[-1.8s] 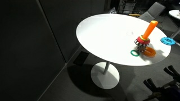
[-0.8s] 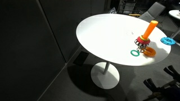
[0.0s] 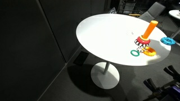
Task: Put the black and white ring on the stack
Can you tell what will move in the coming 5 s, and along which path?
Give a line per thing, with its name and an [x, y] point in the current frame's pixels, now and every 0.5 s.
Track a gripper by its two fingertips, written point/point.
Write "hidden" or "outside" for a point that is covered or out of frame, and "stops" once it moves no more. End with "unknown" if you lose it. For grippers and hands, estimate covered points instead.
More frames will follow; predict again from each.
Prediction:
gripper: outside outside outside outside outside/[172, 25] [173, 30]/[162, 34] [164, 36]/[154, 39] [157, 42]/[149, 46] [153, 45]/[146, 50] [149, 45]/[142, 50] [147, 45]/[140, 50]

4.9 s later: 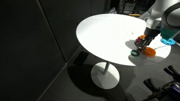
black and white striped ring: [141, 50] [141, 50] [141, 50] [140, 49] [140, 45] [140, 40] [144, 33] [150, 25] [154, 22] [157, 20] [158, 20]
gripper: [147, 45]/[140, 50] [147, 46]/[140, 51] [145, 47]/[140, 51] [142, 47]/[141, 48] [142, 45]/[141, 46] [142, 39]/[141, 40] [147, 32]/[145, 32] [154, 24]/[152, 24] [158, 19]/[157, 20] [161, 19]/[159, 20] [162, 19]/[161, 20]

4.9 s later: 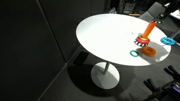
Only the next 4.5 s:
black and white striped ring: [158, 20] [158, 20] [157, 21] [155, 21] [153, 22] [153, 22] [153, 21] [151, 25] [145, 37] [145, 37]
gripper: [162, 19]/[160, 20] [162, 19]/[161, 20] [161, 20]/[159, 20] [160, 20]/[158, 21] [158, 21]/[157, 21] [158, 21]/[157, 21] [158, 21]/[156, 21] [163, 21]/[154, 21] stops

